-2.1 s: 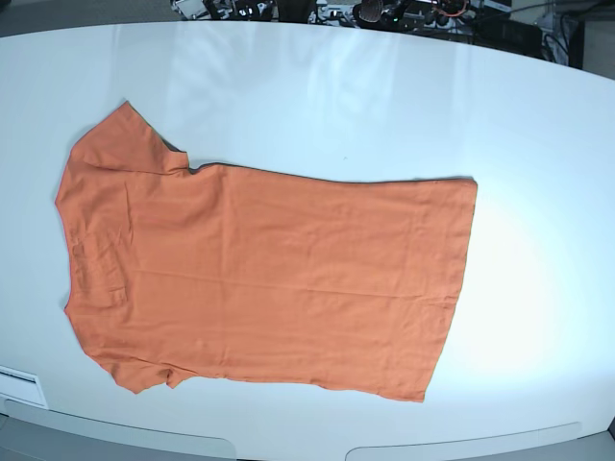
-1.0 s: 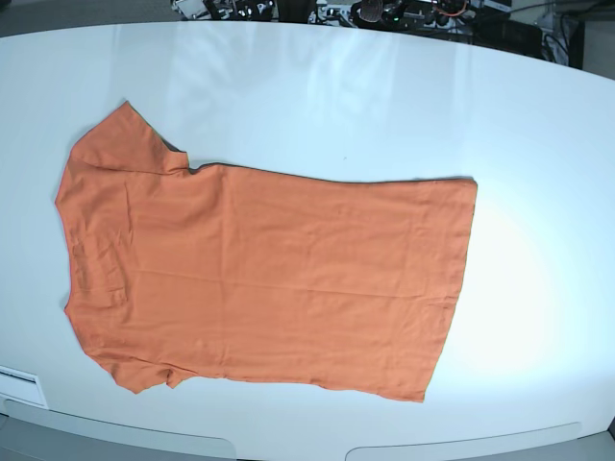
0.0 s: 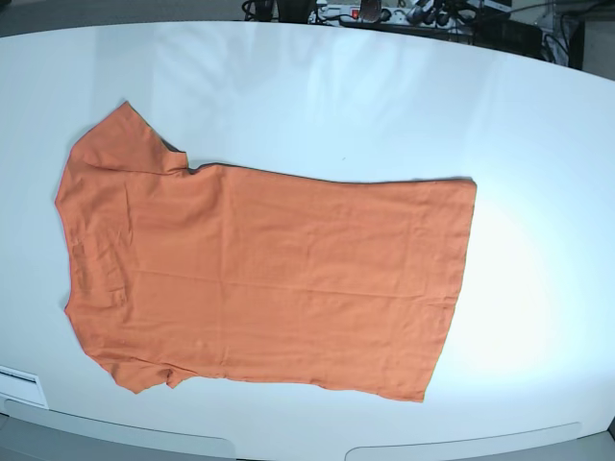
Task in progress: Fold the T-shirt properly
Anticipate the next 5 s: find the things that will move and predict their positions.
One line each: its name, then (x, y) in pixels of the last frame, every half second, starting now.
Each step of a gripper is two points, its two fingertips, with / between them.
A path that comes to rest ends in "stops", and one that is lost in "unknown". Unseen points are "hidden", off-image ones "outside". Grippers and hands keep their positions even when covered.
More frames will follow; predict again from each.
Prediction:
orange T-shirt: (255, 272) (255, 272) (255, 272) (255, 272) (255, 272) (255, 272) (255, 273) (255, 265) (255, 248) (252, 210) (252, 174)
robot's left gripper: outside outside (455, 76)/(454, 75) (457, 143)/(456, 142) (457, 186)/(444, 148) (426, 191)/(422, 163) (427, 182)/(426, 181) (429, 183)/(429, 182) (441, 163)/(441, 161) (431, 100)/(431, 99) (429, 55)/(429, 54)
robot's right gripper: outside outside (138, 14)/(137, 15) (173, 100)/(171, 101) (179, 115)/(178, 116) (164, 116)/(163, 117) (154, 107)/(126, 125) (121, 133)/(120, 134) (100, 103)/(99, 104) (85, 60)/(84, 61) (85, 21)/(84, 22)

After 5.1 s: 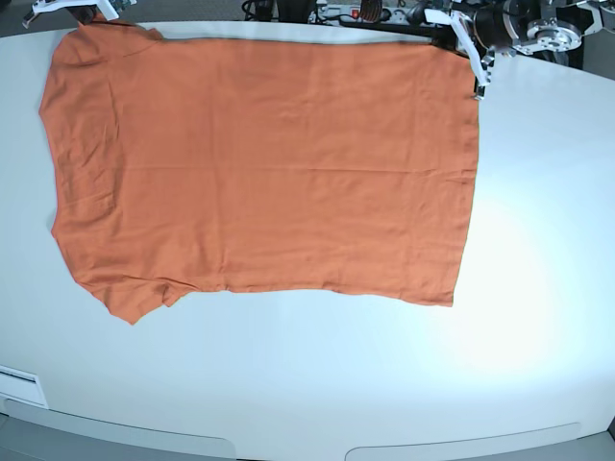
orange T-shirt: (252, 167) (252, 170) (254, 185) (255, 193) (256, 197) (256, 199) (256, 200) (256, 200) (253, 195) (246, 171) (237, 132)
robot's left gripper: (433, 47)/(433, 46) (442, 88)/(442, 87) (438, 142)/(437, 141) (440, 179)/(440, 178) (433, 184)/(433, 183) (423, 183)/(422, 181) (445, 228)/(444, 227) (415, 196)/(415, 196) (399, 159)/(399, 158) (386, 115)/(386, 114) (396, 95)/(396, 94)
robot's right gripper: (85, 20)/(83, 21) (64, 39)/(63, 40) (78, 111)/(76, 112) (101, 158)/(100, 159) (97, 190)/(95, 191) (97, 194)/(95, 195) (59, 204)/(57, 204) (103, 170)/(101, 171) (105, 131)/(103, 132) (91, 99)/(90, 99) (87, 51)/(85, 52)

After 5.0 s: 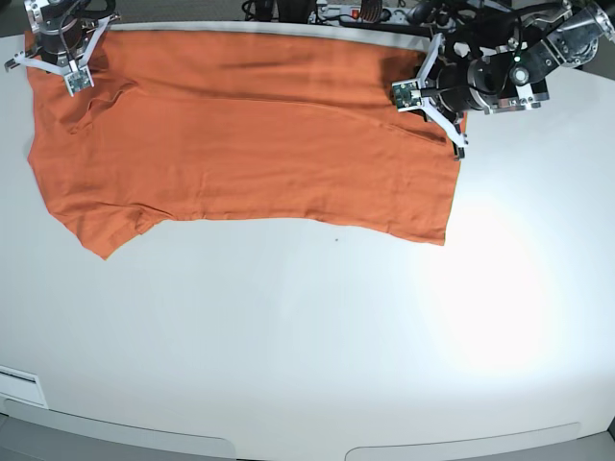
robot's left gripper: (396, 95)/(396, 94) (397, 95)/(397, 94) (428, 165)/(428, 164) (506, 253)/(506, 253) (470, 237)/(448, 232) (427, 222)/(413, 216) (423, 223)/(422, 223) stops
robot's right gripper: (87, 51)/(85, 52) (66, 68)/(65, 69) (44, 119)/(38, 121) (45, 133)/(39, 135) (46, 133)/(39, 135) (46, 134)/(39, 136) (65, 190)/(36, 195) (94, 251)/(69, 254) (109, 255)/(90, 254) (125, 234)/(109, 234) (120, 244)/(118, 244)

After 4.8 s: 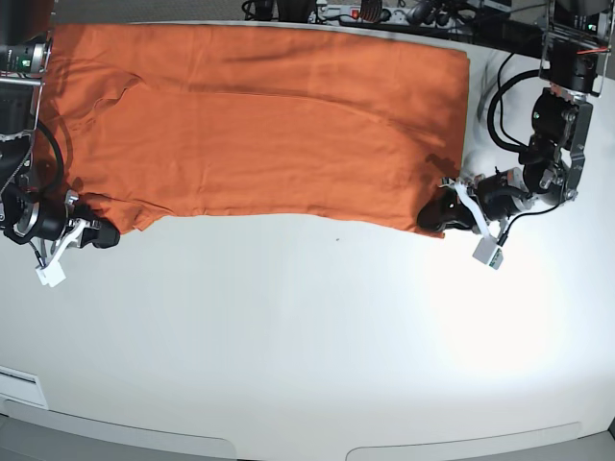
orange T-shirt: (242, 125) (243, 140) (245, 198) (244, 236) (241, 229) (240, 218) (240, 210) stops
robot's left gripper: (421, 217)/(420, 217) (428, 237)/(427, 237) (440, 290)/(439, 289) (424, 352)/(423, 351) (409, 314)/(408, 313) (423, 287)/(422, 286) (417, 259)/(416, 258) (434, 254)/(434, 253) (440, 255)/(433, 248) (445, 238)/(430, 230) (450, 245)/(437, 237)
robot's right gripper: (121, 233)/(119, 233) (108, 264)/(106, 264) (95, 325)/(93, 325) (89, 344)/(86, 344) (104, 307)/(102, 307) (102, 274)/(100, 274) (107, 254)/(105, 255) (97, 250)/(95, 250) (96, 251)/(94, 252) (101, 248)/(88, 253) (96, 258)/(82, 263)

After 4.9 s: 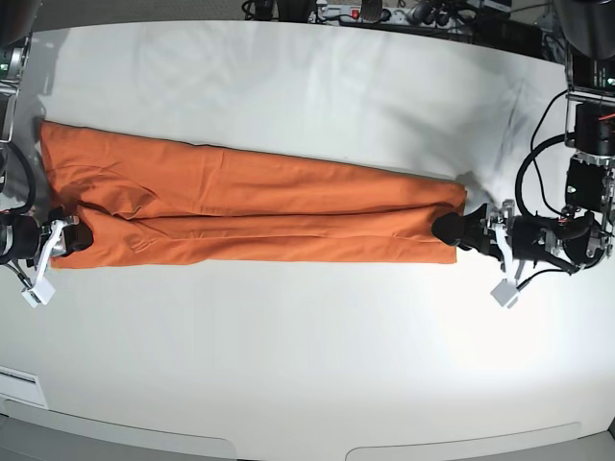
orange T-shirt: (237, 206) (237, 206) (237, 206) (237, 206) (237, 206) (236, 206) (232, 210) (212, 211) (186, 211) (182, 210) (179, 207)
robot's left gripper: (451, 240)/(436, 232) (488, 278)/(487, 278) (486, 253)/(486, 253) (475, 236)/(459, 234) (436, 228)/(419, 229) (413, 227)/(411, 227) (398, 238)/(397, 238) (343, 246)/(342, 246) (262, 253)/(261, 253) (251, 267)/(242, 261) (237, 233)/(224, 223)
robot's right gripper: (95, 246)/(81, 251) (92, 242)/(91, 243) (124, 225)/(123, 225) (118, 217)/(117, 217) (117, 215)/(116, 215) (117, 217)/(116, 217) (111, 217)/(110, 217) stops

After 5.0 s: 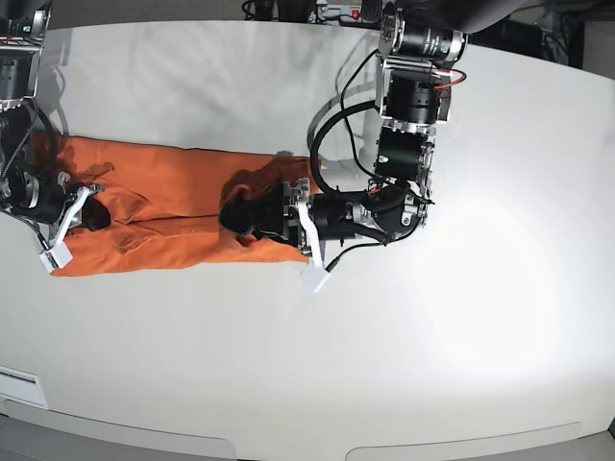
orange T-shirt: (179, 207) (177, 207) (177, 207) (177, 207) (179, 209) (181, 211) (184, 213) (164, 213) (138, 216) (141, 218) (160, 221)
robot's left gripper: (237, 233)/(224, 223) (234, 249)/(226, 245) (232, 216)/(232, 216) (240, 222)/(240, 222) (244, 232)/(243, 232) (244, 232)/(244, 232) (244, 232)/(244, 232) (225, 233)/(225, 233) (222, 257)/(221, 257) (262, 252)/(261, 252) (285, 253)/(285, 253)
robot's right gripper: (109, 216)/(108, 216) (109, 216)/(109, 216) (108, 224)/(107, 224) (34, 266)/(21, 266) (42, 203)/(33, 196) (82, 208)/(76, 200) (90, 224)/(84, 217) (80, 222)/(79, 221) (42, 245)/(40, 244) (67, 251)/(64, 252) (122, 254)/(119, 256)

